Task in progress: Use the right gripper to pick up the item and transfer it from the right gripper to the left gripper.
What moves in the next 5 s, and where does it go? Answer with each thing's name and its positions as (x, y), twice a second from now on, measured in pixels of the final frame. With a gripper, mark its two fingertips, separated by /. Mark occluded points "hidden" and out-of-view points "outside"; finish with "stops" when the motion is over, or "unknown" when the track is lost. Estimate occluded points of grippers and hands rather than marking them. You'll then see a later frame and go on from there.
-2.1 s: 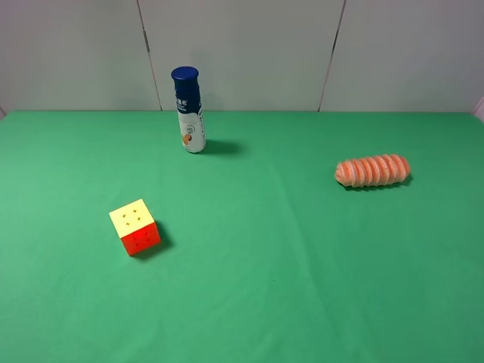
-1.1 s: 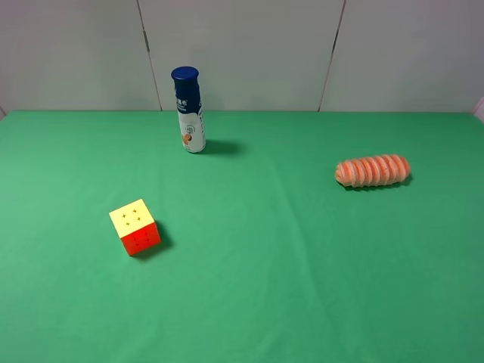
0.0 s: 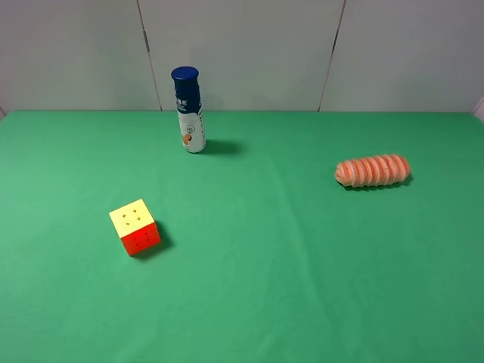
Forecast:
orange ridged bread roll: (372, 171) (372, 171) (372, 171) (372, 171) (372, 171) (372, 172) (372, 166) (375, 148) (372, 132) (334, 135) (258, 165)
right gripper: outside (409, 168)/(426, 137) (383, 177)/(390, 129) (380, 178)/(385, 136) (378, 183)/(380, 144) (377, 188)/(379, 158) (378, 177)/(381, 161) (380, 159)/(384, 144) (376, 144)/(382, 129) (338, 148)/(346, 129) (265, 186)/(274, 160)

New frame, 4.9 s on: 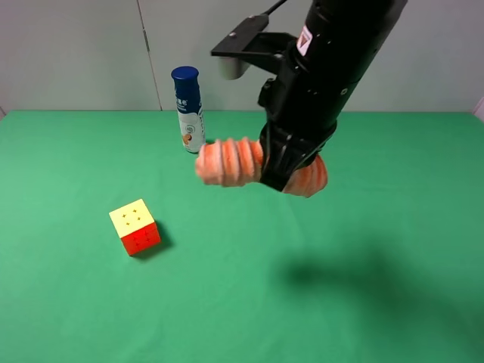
orange ridged bread roll: (261, 166) (242, 157) (227, 145) (208, 136) (189, 133) (197, 132) (221, 130) (228, 135) (233, 140) (232, 141) (230, 142)
left gripper: outside outside outside outside outside outside (72, 172)/(39, 113) (97, 165)/(73, 101) (123, 158)/(107, 89) (139, 156)/(126, 90) (155, 153)/(144, 90)
right gripper: (270, 186)/(278, 160) (246, 182)/(255, 153) (229, 170)/(240, 141) (213, 162)/(224, 133) (199, 160)/(211, 131) (210, 159)/(218, 133) (237, 153)/(234, 134) (250, 157)/(240, 142) (259, 161)/(244, 148) stops

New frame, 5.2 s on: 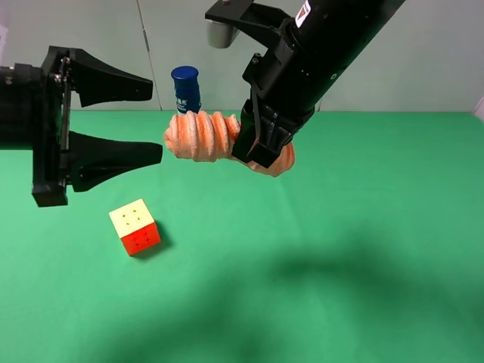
left gripper: (161, 152)/(152, 90) (175, 169)/(167, 103) (180, 170)/(171, 110) (187, 159)/(175, 103) (194, 158)/(181, 102) (205, 163)/(193, 107) (214, 164)/(203, 112) (220, 159)/(209, 116) (227, 155)/(216, 121) stops
right gripper: (258, 163)/(241, 152) (259, 163)/(242, 153) (258, 164)/(240, 156) (258, 164)/(240, 157) (258, 164)/(240, 157) (258, 165)/(240, 157) (259, 165)/(240, 157) (260, 166)/(241, 157) (262, 166)/(241, 157) (270, 165)/(241, 163) (278, 164)/(240, 169)

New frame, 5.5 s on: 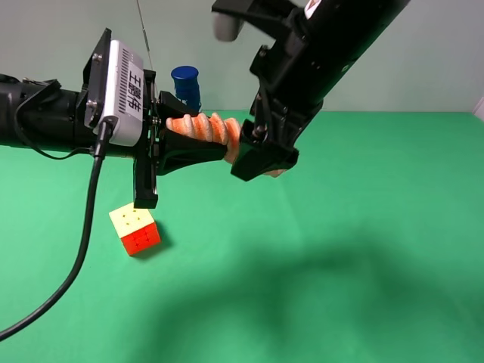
orange ridged bread roll: (228, 141) (228, 141) (228, 141) (227, 141) (227, 141) (226, 140) (225, 140) (225, 140) (224, 140) (217, 138) (190, 123)
left gripper: (226, 151)/(217, 126) (226, 151)/(217, 126) (226, 150)/(217, 126) (226, 150)/(217, 126) (226, 149)/(217, 126) (226, 149)/(217, 126) (225, 150)/(216, 126) (224, 150)/(215, 126) (224, 150)/(215, 126) (218, 147)/(209, 125) (192, 131)/(182, 115)
right gripper: (287, 163)/(240, 175) (333, 147)/(326, 146) (380, 132)/(412, 118) (448, 106)/(480, 98) outside outside outside outside outside outside outside

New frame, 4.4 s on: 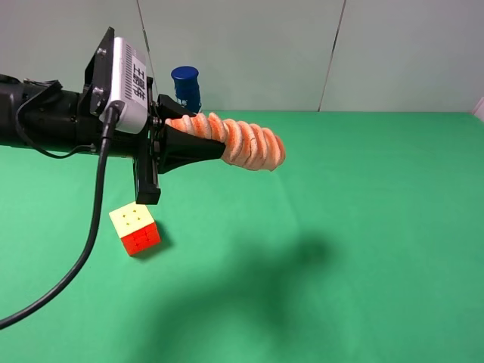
orange ridged bread roll: (224, 140) (201, 133) (162, 95) (124, 105) (86, 116) (73, 129) (89, 147) (98, 165) (103, 172) stops
left gripper: (224, 150)/(215, 126) (203, 141)/(193, 123) (164, 103)/(151, 91) (128, 113)/(114, 105) (93, 123)/(76, 119) (83, 132)/(65, 130) (99, 146)/(81, 145) (108, 158)/(83, 156) (117, 155)/(73, 151) (114, 154)/(55, 147) (102, 150)/(30, 141)

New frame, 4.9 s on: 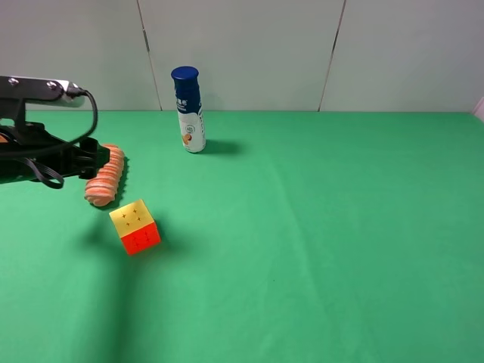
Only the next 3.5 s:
left gripper: (107, 154)/(38, 145) (87, 137)/(7, 129) (57, 149)/(0, 144) outside outside outside outside outside

